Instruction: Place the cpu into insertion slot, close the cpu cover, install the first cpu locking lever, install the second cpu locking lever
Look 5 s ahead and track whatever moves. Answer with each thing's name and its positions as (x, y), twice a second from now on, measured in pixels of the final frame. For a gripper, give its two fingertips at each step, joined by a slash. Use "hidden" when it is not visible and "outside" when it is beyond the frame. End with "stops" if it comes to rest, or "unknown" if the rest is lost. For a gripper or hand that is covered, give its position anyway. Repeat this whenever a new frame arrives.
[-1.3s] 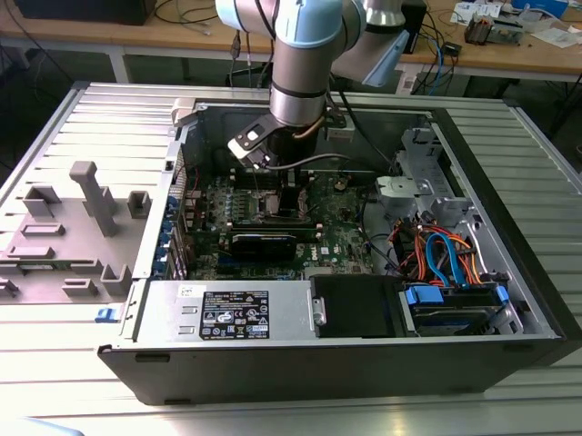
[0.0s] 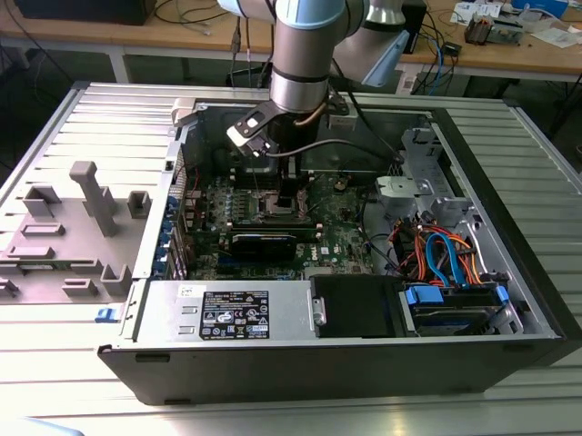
gripper: (284, 207)/(283, 192) (284, 202)/(283, 195) (284, 194)/(284, 193) (284, 192)/(284, 192) (284, 192)/(284, 192) (284, 192)/(284, 192) (288, 194)/(288, 193) stops

